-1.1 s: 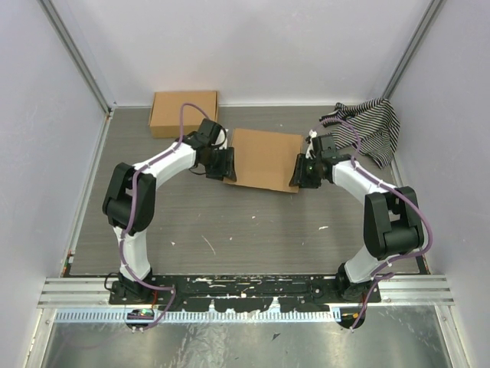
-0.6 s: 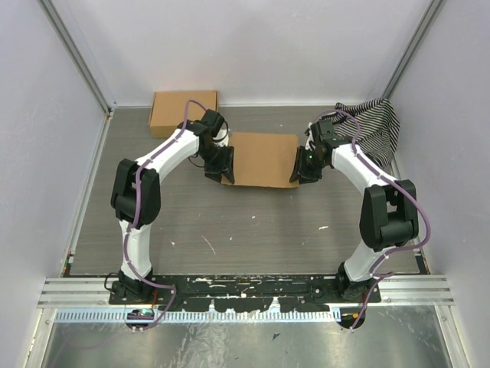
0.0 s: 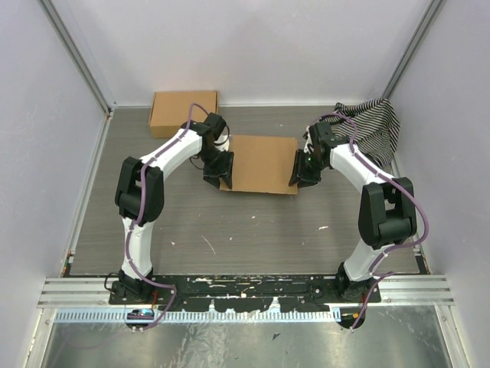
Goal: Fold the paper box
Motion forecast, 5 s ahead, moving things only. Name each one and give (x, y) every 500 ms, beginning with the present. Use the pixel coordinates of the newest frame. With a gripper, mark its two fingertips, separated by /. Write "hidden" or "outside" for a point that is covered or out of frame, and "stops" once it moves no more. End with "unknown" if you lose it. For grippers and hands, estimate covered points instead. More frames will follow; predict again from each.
robot's left gripper: (221, 188)/(231, 187) (220, 185)/(230, 185) (215, 185)/(221, 186) (240, 126)/(248, 125) (258, 158)/(266, 157) (260, 157)/(266, 157) (261, 160)/(267, 160) (250, 157)/(259, 155) (206, 149)/(218, 147) (199, 179)/(210, 177) (189, 173)/(213, 169)
robot's right gripper: (290, 185)/(297, 186) (289, 186)/(296, 188) (293, 186)/(300, 187) (297, 184)/(297, 184) (291, 190)/(291, 190) (282, 182)/(282, 182) (248, 187)/(248, 187) (242, 182)/(242, 182) (273, 162)/(273, 162) (304, 164)/(304, 164) (294, 151)/(317, 156)

